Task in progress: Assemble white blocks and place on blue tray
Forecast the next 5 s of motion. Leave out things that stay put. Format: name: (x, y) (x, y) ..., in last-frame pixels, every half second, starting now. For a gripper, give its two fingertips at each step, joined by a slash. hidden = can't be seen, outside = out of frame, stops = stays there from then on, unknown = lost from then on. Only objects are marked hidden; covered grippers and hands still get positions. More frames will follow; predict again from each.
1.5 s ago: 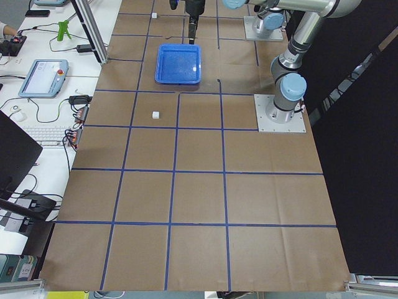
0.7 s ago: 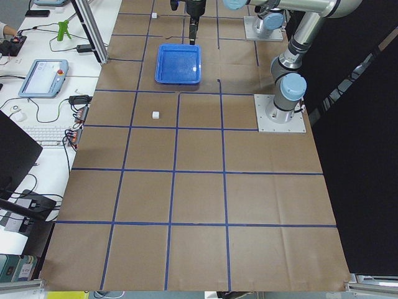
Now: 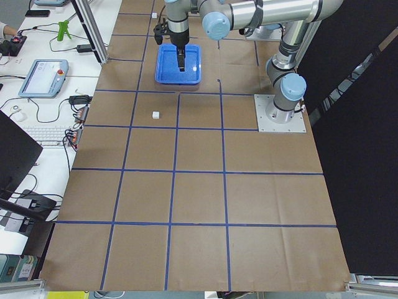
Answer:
small white block: (155, 115) (155, 115) (155, 115) (155, 115) (155, 115) (157, 105) (159, 94) (163, 83) (173, 74) (182, 64) (183, 63)
robot's left gripper: (183, 70)/(183, 57) (160, 98)/(162, 85) (155, 117)/(156, 104) (157, 123)/(159, 110) (157, 122)/(158, 111) (155, 118)/(156, 113) (154, 107)/(156, 102) (161, 82)/(166, 79) (174, 63)/(179, 63) (183, 62)/(188, 63) (181, 63)/(187, 63)
robot's right gripper: outside outside outside outside outside outside outside outside (165, 4)/(153, 4) (163, 12)/(151, 11) (164, 17)/(152, 16)

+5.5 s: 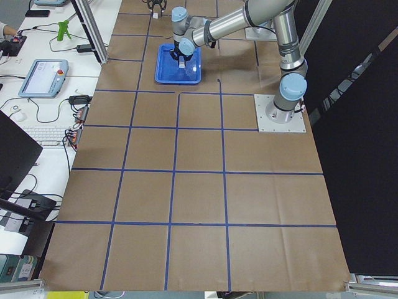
small white block: (155, 16) (157, 13) (158, 9) (160, 6) (166, 18) (172, 32) (180, 48) (183, 57) (183, 59) stops
robot's left gripper: (180, 65)/(185, 66) (177, 67)/(185, 67) (174, 60)/(188, 60) (184, 43)/(200, 40) (192, 31)/(208, 25) (189, 34)/(197, 23) (190, 36)/(190, 23) stops
robot's right gripper: (162, 18)/(154, 17) (160, 17)/(155, 17) (159, 10)/(154, 9) (163, 9)/(158, 9) (170, 19)/(164, 19) (176, 37)/(170, 36) (184, 53)/(179, 52) (187, 60)/(182, 60) (185, 61)/(180, 60) (186, 63)/(181, 62) (186, 64)/(181, 63)

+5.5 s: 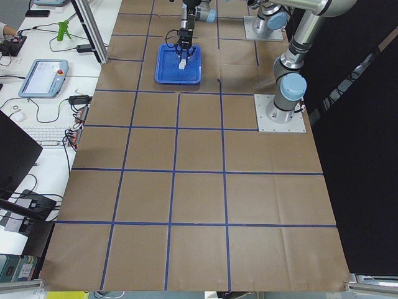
robot's right gripper: (187, 64)/(181, 63) (187, 64)/(181, 63) (186, 64)/(181, 63) (187, 64)/(181, 63) (186, 65)/(181, 64) (186, 65)/(181, 65) (186, 65)/(181, 65) (186, 66)/(181, 65) (187, 66)/(180, 65) (186, 62)/(173, 60) (183, 55)/(169, 52)

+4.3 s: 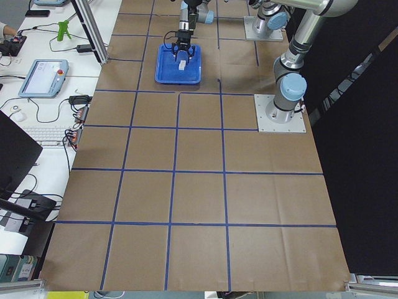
robot's right gripper: (188, 64)/(177, 63) (183, 59)/(170, 56) (184, 49)/(171, 46) (188, 40)/(177, 35) (190, 32)/(182, 25) (195, 20)/(191, 12) (196, 8)/outside outside stops

